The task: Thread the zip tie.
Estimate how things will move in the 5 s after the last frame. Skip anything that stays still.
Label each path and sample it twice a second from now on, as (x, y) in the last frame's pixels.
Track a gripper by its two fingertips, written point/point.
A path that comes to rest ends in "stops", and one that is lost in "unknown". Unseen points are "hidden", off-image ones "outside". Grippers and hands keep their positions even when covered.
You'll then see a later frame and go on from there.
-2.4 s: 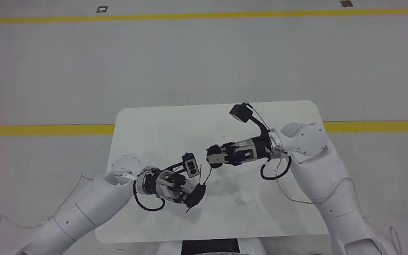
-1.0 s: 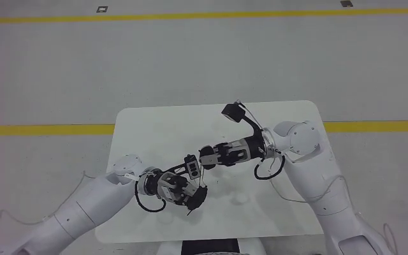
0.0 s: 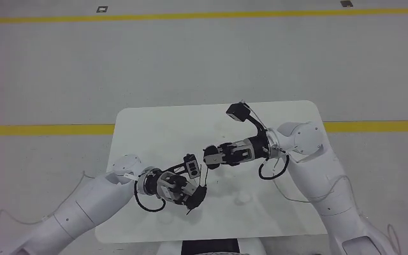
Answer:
black zip tie: (197, 200) (197, 200) (200, 199) (201, 197) (202, 196) (202, 195) (203, 195) (204, 190) (196, 178) (189, 171) (196, 173)
black zip tie: (207, 169) (206, 170) (207, 173) (208, 174) (209, 176) (209, 179) (209, 178) (209, 171) (202, 162) (196, 157) (199, 155)
left gripper: (200, 197)/(197, 201) (200, 197)/(197, 201) (202, 197)/(200, 200) (203, 195)/(201, 199) (204, 193)/(202, 197) (205, 193)/(202, 197) (206, 192)/(203, 196) (207, 187)/(204, 191) (198, 176)/(196, 180) (192, 169)/(189, 173) (198, 171)/(196, 175)
right gripper: (203, 159)/(206, 158) (201, 162)/(204, 161) (201, 165)/(204, 164) (201, 167)/(204, 165) (202, 168)/(204, 166) (203, 170)/(204, 168) (206, 171)/(206, 165) (214, 169)/(213, 156) (216, 168)/(218, 150) stops

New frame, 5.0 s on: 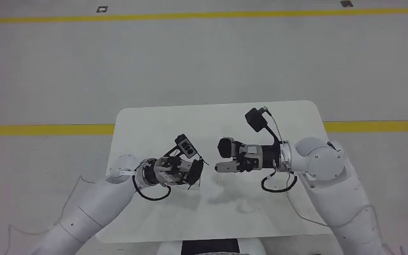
black zip tie: (196, 173) (201, 175) (197, 172) (194, 169) (191, 166) (184, 167) (182, 166) (182, 166) (183, 165) (185, 163) (186, 163)
black zip tie: (199, 155) (200, 154) (197, 151) (193, 148) (189, 145) (185, 146) (182, 145) (182, 145) (183, 144) stops
left gripper: (198, 171)/(196, 175) (203, 172)/(201, 176) (200, 169)/(197, 173) (196, 166)/(194, 170) (193, 163)/(191, 167) (187, 164)/(185, 168) (185, 163)/(183, 166) (185, 163)/(183, 167) (186, 162)/(184, 166) stops
right gripper: (215, 168)/(219, 148) (204, 169)/(220, 141) (207, 165)/(222, 137) (209, 160)/(224, 134) (212, 156)/(226, 131) (208, 161)/(224, 131) (199, 172)/(214, 137) (199, 170)/(212, 136) (198, 171)/(212, 137) (194, 170)/(205, 139) (193, 163)/(200, 143)

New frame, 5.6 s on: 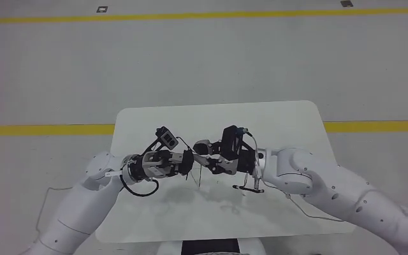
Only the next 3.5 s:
black zip tie: (188, 163) (187, 161) (187, 159) (185, 158) (184, 156) (182, 155) (186, 161) (185, 158)
black zip tie: (187, 145) (189, 147) (191, 148) (192, 149) (192, 149) (191, 149) (192, 155) (191, 153)
left gripper: (190, 161)/(188, 165) (189, 159)/(187, 163) (188, 157)/(187, 161) (187, 156)/(186, 159) (186, 154)/(184, 158) (184, 153)/(183, 156) (188, 157)/(186, 161) (187, 155)/(185, 159)
right gripper: (192, 155)/(194, 149) (192, 154)/(194, 149) (192, 153)/(193, 150) (192, 153)/(193, 149) (191, 153)/(193, 148) (190, 154)/(193, 147) (201, 155)/(214, 131) (209, 151)/(224, 125)

